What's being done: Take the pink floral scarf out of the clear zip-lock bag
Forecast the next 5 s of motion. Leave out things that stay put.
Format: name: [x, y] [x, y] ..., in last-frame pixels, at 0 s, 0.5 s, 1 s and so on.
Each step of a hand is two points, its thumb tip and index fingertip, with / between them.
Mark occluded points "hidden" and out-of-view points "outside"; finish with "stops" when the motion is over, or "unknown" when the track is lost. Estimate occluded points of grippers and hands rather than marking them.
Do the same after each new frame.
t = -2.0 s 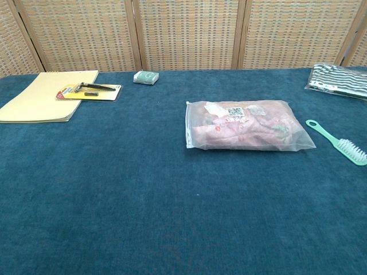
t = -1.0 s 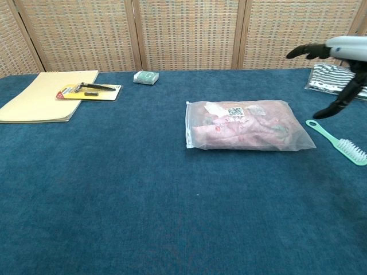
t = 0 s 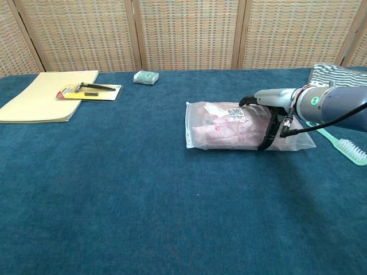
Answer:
clear zip-lock bag: [247, 127] [248, 129] [211, 123] [157, 127] [138, 135] [139, 129] [134, 128] [135, 127] [140, 131] [157, 131] [161, 127]
pink floral scarf: [244, 127] [247, 130] [211, 124] [157, 128] [139, 136] [140, 131] [136, 129] [136, 129] [141, 132] [157, 131] [161, 127]
left robot hand: outside outside outside [23, 110]/[36, 83] [60, 124]/[76, 97] [72, 130]/[88, 104] [84, 129]/[100, 106] [89, 127]/[105, 105] [104, 122]/[115, 107] [116, 119]/[124, 106] [123, 111]/[132, 98]
right robot hand: [259, 149]/[240, 105] [256, 144]/[245, 115] [221, 133]/[211, 108] [172, 137]/[162, 110] [155, 146]/[147, 119] [155, 142]/[149, 116] [151, 141]/[145, 114] [151, 140]/[145, 113] [154, 143]/[147, 117] [199, 136]/[172, 77] [258, 156]/[206, 123]

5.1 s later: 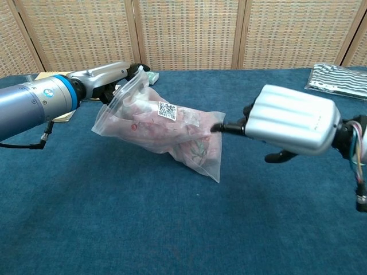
clear zip-lock bag: [162, 127] [168, 127] [165, 127] [163, 127] [159, 126] [159, 127] [159, 127] [158, 127] [157, 126] [158, 121] [183, 107]
pink floral scarf: [162, 127] [168, 127] [165, 127] [163, 127] [159, 126] [159, 127] [159, 127] [158, 127] [156, 125] [153, 119] [124, 89]
left robot hand: [124, 109]/[133, 97] [132, 109]/[141, 97] [129, 109]/[138, 97] [126, 111]/[135, 98] [122, 110]/[132, 98] [122, 112]/[132, 100] [123, 112]/[132, 100] [122, 112]/[131, 99] [120, 109]/[129, 97] [113, 100]/[124, 88] [92, 63]/[100, 56]
right robot hand: [265, 159]/[211, 129] [213, 165]/[178, 171] [199, 162]/[178, 167] [190, 160]/[171, 165] [184, 159]/[167, 163] [183, 158]/[172, 161] [181, 158]/[174, 162] [178, 160]/[171, 164] [178, 160]/[170, 165] [187, 156]/[179, 161] [242, 134]/[234, 139]

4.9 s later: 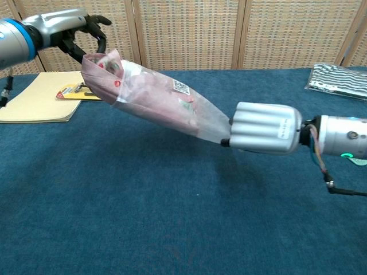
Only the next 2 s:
clear zip-lock bag: [171, 104] [264, 125] [269, 124] [272, 131] [272, 131]
pink floral scarf: [139, 92] [24, 68] [20, 96] [31, 120] [38, 124]
right robot hand: [229, 136]/[222, 142] [324, 116]/[315, 119] [338, 114]/[322, 104] [365, 133]/[315, 77] outside

